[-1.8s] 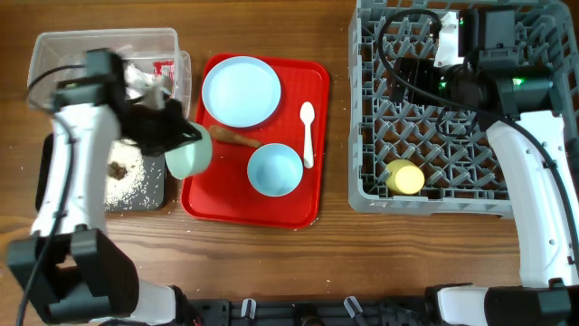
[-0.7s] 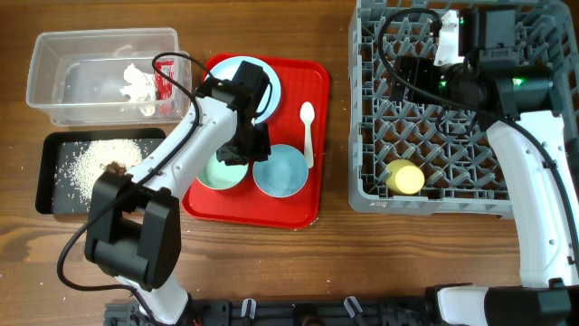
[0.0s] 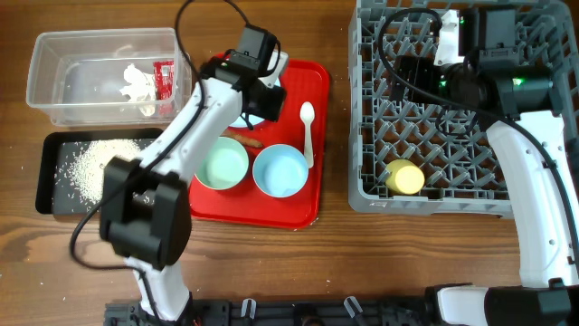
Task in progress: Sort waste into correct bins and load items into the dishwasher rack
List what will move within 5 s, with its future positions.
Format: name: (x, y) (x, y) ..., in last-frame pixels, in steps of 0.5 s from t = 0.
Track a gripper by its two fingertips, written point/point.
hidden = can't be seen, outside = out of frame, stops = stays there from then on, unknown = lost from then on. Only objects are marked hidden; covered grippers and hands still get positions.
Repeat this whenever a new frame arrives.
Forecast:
light blue plate: (242, 91) (242, 91) (242, 91) (240, 91) (229, 69) (190, 65) (139, 76) (257, 63) (360, 33) (432, 60) (427, 73)
robot's left gripper: (260, 100)/(279, 107) (265, 106)/(282, 114) (271, 109)/(278, 113) (276, 104)/(276, 104) (272, 67)/(272, 67) (157, 18)/(157, 18) (129, 38)/(129, 38) (285, 53)/(285, 53) outside (455, 47)/(455, 47) (443, 60)/(444, 60)
robot's right gripper: (389, 78)/(437, 82) (389, 78)/(437, 82) (388, 79)/(436, 84) (388, 79)/(436, 84) (388, 79)/(436, 84) (388, 79)/(436, 84) (388, 78)/(436, 83) (384, 73)/(430, 78) (566, 46)/outside (563, 49)/outside (561, 52)/outside

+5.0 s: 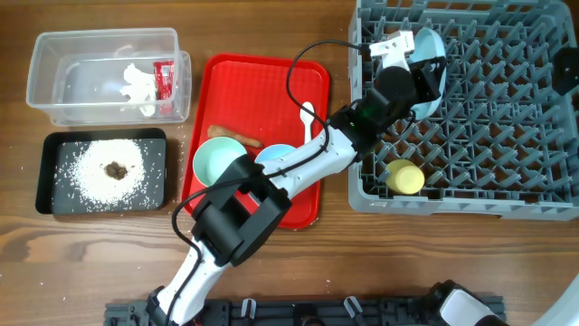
light blue bowl: (280, 170) (280, 170) (280, 170) (280, 170) (280, 171) (278, 171) (277, 172) (293, 164) (343, 81) (422, 9) (406, 25)
robot's left gripper: (445, 59)/(445, 59) (426, 64)/(454, 67) (264, 59)/(311, 60) (177, 94)/(227, 84) (153, 91)/(204, 82) (114, 92)/(163, 72) stops
robot's right gripper: (561, 52)/outside (562, 50)/outside (429, 52)/(474, 59) (316, 98)/(355, 94) (289, 133)/(325, 125) (295, 164)/(316, 159) (300, 173)/(306, 171) (307, 172)/(307, 172) (396, 57)/(396, 57) (433, 6)/(434, 6) (423, 18)/(423, 17)

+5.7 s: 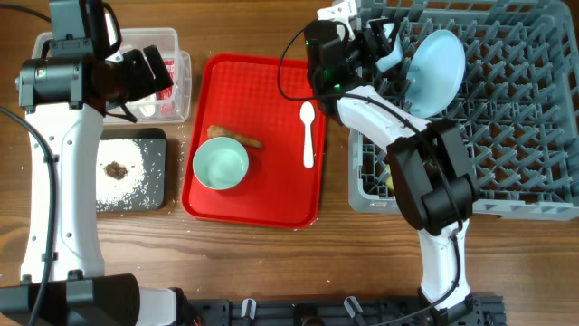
green bowl: (221, 163) (221, 163) (221, 163) (247, 142) (303, 108) (404, 78) hidden hidden (382, 105) stops
robot's right gripper: (372, 30)/(398, 20) (325, 44)/(357, 23) (252, 140)/(272, 139) (252, 163)/(253, 163) (366, 90)/(366, 90) (443, 64)/(443, 64) (419, 80)/(420, 80) (375, 112)/(403, 91) (325, 102)/(363, 82) (290, 106)/(323, 99) (289, 113)/(314, 112)

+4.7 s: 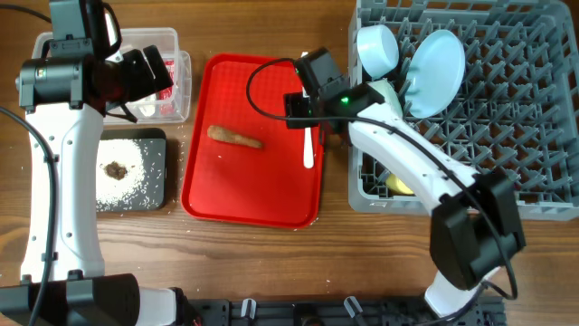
white plastic spoon: (308, 134) (308, 134) (301, 132) (335, 115) (432, 135) (416, 151) (413, 159) stops
robot's right gripper: (289, 109)/(316, 105) (291, 116)/(312, 116) (301, 124)/(302, 124) (300, 107)/(301, 107) (456, 121)/(456, 122) (436, 138)/(437, 150) (432, 100)/(478, 129) (401, 169)/(455, 161) (405, 132)/(463, 120) (410, 161)/(463, 155) (404, 168)/(454, 163)

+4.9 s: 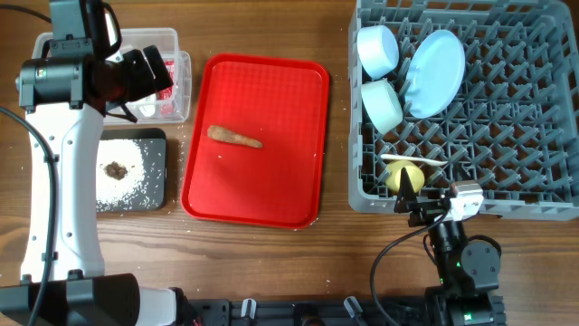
carrot: (234, 137) (234, 137) (234, 137) (234, 137) (234, 137) (234, 137) (234, 137) (191, 136) (119, 136) (106, 187) (113, 193)
robot's left gripper: (115, 92)/(163, 73) (115, 92)/(163, 73) (115, 92)/(163, 73) (106, 91)/(157, 70) (173, 81)/(219, 68) (206, 109)/(244, 93) (230, 145)/(246, 127) (232, 139)/(235, 136) (115, 136)/(118, 130) (103, 204)/(108, 180) (103, 174)/(129, 133)

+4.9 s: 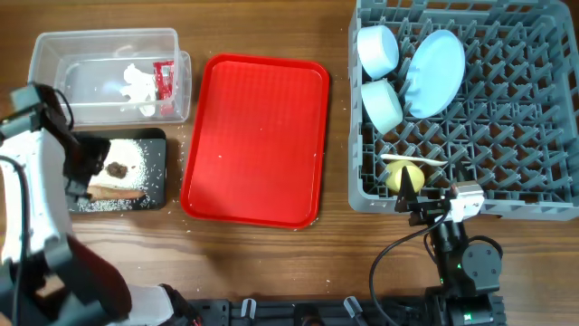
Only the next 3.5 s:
robot's left gripper: (91, 197)/(106, 162) (145, 156)/(189, 134) (138, 144)/(188, 143) (134, 173)/(182, 168) (139, 179)/(185, 174) stops

